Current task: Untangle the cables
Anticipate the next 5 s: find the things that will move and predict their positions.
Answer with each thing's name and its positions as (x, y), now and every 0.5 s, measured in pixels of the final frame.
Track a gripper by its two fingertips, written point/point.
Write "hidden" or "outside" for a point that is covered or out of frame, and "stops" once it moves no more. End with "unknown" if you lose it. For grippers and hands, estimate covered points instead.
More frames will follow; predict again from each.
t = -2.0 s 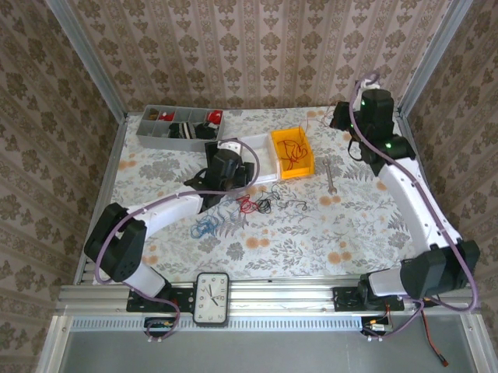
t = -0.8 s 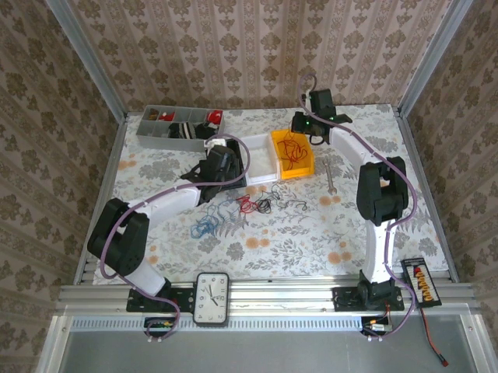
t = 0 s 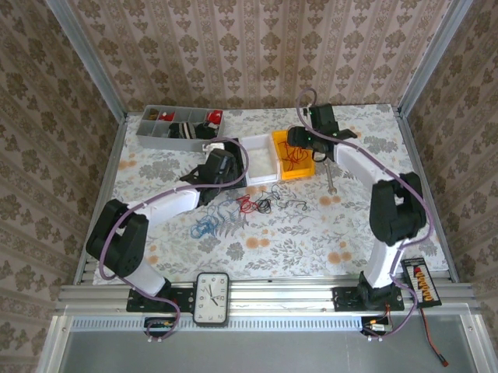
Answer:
red cable: (247, 204) (247, 204) (248, 205) (249, 206) (249, 205) (251, 186) (259, 169) (269, 158) (278, 150) (284, 150) (289, 151)
black cable: (275, 203) (275, 203) (275, 203) (275, 203) (275, 204) (275, 203) (276, 200) (280, 197) (285, 194) (280, 195) (276, 197)
robot's left gripper: (209, 169)/(229, 168) (191, 183)/(210, 180) (186, 192)/(205, 188) (186, 190)/(205, 187) (189, 190)/(208, 187) (196, 188)/(214, 186) (232, 189)/(247, 196) (267, 186)/(277, 194) (281, 184)/(281, 184) (259, 186)/(259, 186) (248, 203)/(248, 203)
robot's right gripper: (291, 137)/(305, 138) (238, 195)/(250, 189) (240, 199)/(250, 194) (241, 205)/(251, 199) (244, 203)/(245, 202) (249, 177)/(250, 177) (262, 161)/(263, 161) (267, 159)/(268, 159) (272, 152)/(273, 152) (296, 160)/(296, 161) (300, 150)/(301, 151)

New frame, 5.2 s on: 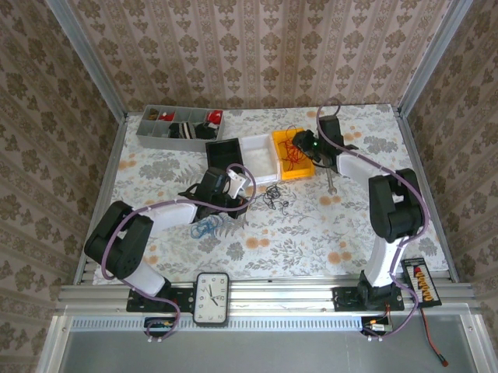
black cable: (274, 197) (274, 197) (272, 200) (262, 204) (258, 205) (259, 193) (260, 174) (260, 158) (265, 157) (262, 158) (258, 159)
robot's left gripper: (248, 204)/(248, 204) (247, 207)/(247, 207) (243, 209)/(243, 209) (234, 199)/(234, 199) (224, 202)/(224, 202) (223, 201)/(223, 201) (226, 186)/(226, 186) (241, 134)/(241, 134) (256, 135)/(256, 135) (254, 113)/(254, 113) (258, 126)/(259, 126)
robot's right gripper: (295, 140)/(301, 145) (291, 151)/(303, 156) (274, 196)/(286, 196) (271, 190)/(284, 190) (276, 191)/(276, 191) (276, 172)/(276, 172) (265, 154)/(277, 155) (295, 172)/(307, 174) (304, 172)/(316, 175) stops

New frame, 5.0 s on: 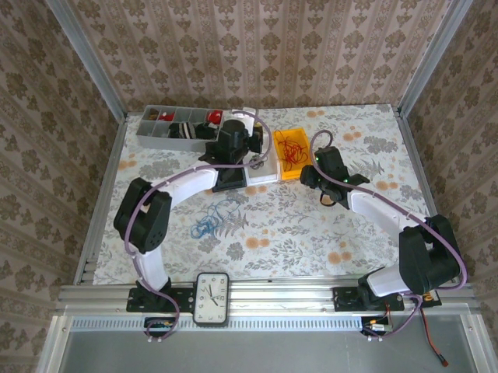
blue cable: (209, 224) (209, 224) (208, 224) (208, 225) (211, 221) (230, 210) (235, 207) (239, 203) (250, 196) (261, 206) (267, 210)
blue cable: (213, 220) (213, 220) (213, 220) (213, 220) (216, 219) (235, 211) (237, 211) (246, 208) (269, 202) (286, 207) (293, 209)
robot's left gripper: (259, 126)/(259, 126) (218, 145)/(242, 148) (203, 199)/(222, 203) (206, 208)/(219, 211) (219, 205)/(219, 205) (240, 186)/(241, 186) (242, 185)/(242, 185) (242, 184)/(242, 184) (208, 178)/(208, 178) (181, 167)/(181, 167) (230, 195)/(241, 199)
robot's right gripper: (306, 173)/(318, 176) (303, 173)/(315, 175) (286, 185)/(298, 186) (286, 184)/(298, 185) (288, 183)/(299, 184) (281, 185)/(292, 185) (248, 210)/(256, 206) (249, 212)/(252, 211) (289, 199)/(289, 199) (328, 210)/(328, 210) (318, 198)/(330, 205)

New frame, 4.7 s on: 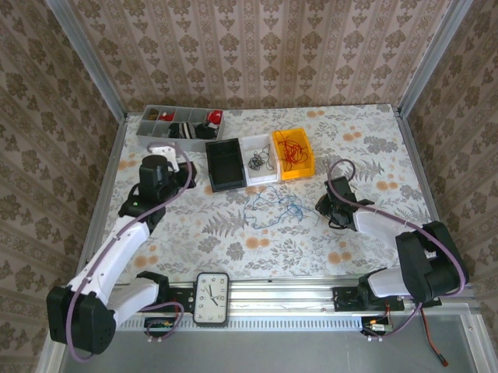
blue cable: (266, 210) (268, 210) (269, 210) (269, 207) (267, 200) (260, 193) (253, 181) (245, 157) (237, 134) (231, 140) (229, 146)
blue cable: (293, 208) (293, 209) (293, 209) (291, 210) (284, 211) (274, 212) (276, 211) stops
robot's left gripper: (192, 164)/(192, 164) (240, 207)/(253, 214) (245, 209)/(258, 221) (249, 216)/(256, 223) (248, 181)/(248, 181) (250, 175)/(250, 175) (238, 155)/(239, 155) (183, 97)/(183, 97) (203, 106)/(203, 106) (201, 115)/(202, 115) (198, 126)/(198, 126)
robot's right gripper: (322, 205)/(330, 211) (318, 197)/(330, 204) (319, 195)/(330, 201) (318, 197)/(329, 202) (300, 196)/(312, 200) (273, 201)/(285, 201) (276, 209)/(284, 208) (285, 208)/(291, 207) (284, 202)/(293, 203) (284, 200)/(298, 200) (285, 199)/(299, 199)

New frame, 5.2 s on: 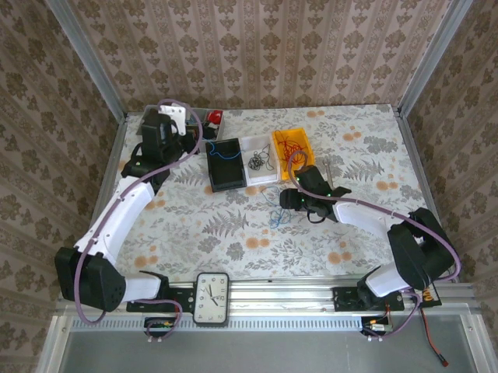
blue cable: (226, 150) (228, 163) (231, 162) (231, 162) (228, 165) (225, 168) stops
blue cable: (276, 209) (276, 209) (276, 209) (276, 209) (276, 209) (276, 210) (275, 209) (240, 171) (222, 154) (227, 164) (226, 166)
robot's left gripper: (196, 128)/(196, 128) (216, 144)/(216, 144) (232, 156)/(232, 156) (223, 146)/(223, 146) (224, 154)/(234, 155) (204, 136)/(225, 135) (187, 152)/(208, 148) (168, 161)/(187, 154) (150, 166)/(169, 157) (148, 169)/(168, 159) (126, 190)/(154, 179)
robot's right gripper: (284, 199)/(298, 199) (283, 198)/(297, 199) (285, 198)/(299, 199) (286, 198)/(300, 198) (287, 198)/(301, 199) (274, 211)/(292, 208) (280, 215)/(281, 214) (254, 171)/(255, 171) (236, 154)/(237, 154) (229, 154)/(241, 150) (290, 150)/(311, 149)

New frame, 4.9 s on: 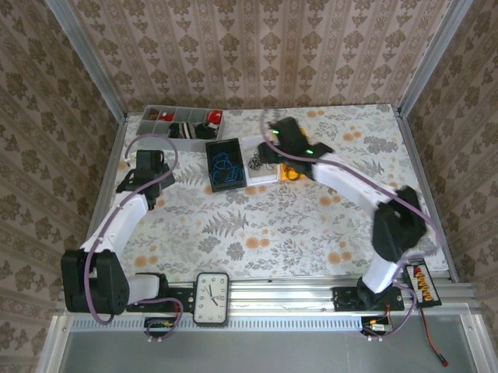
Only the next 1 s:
robot's left gripper: (134, 186)/(160, 174) (124, 194)/(151, 187) (140, 178)/(167, 174)
robot's right gripper: (263, 150)/(280, 147) (339, 181)/(368, 184) (340, 172)/(368, 174)

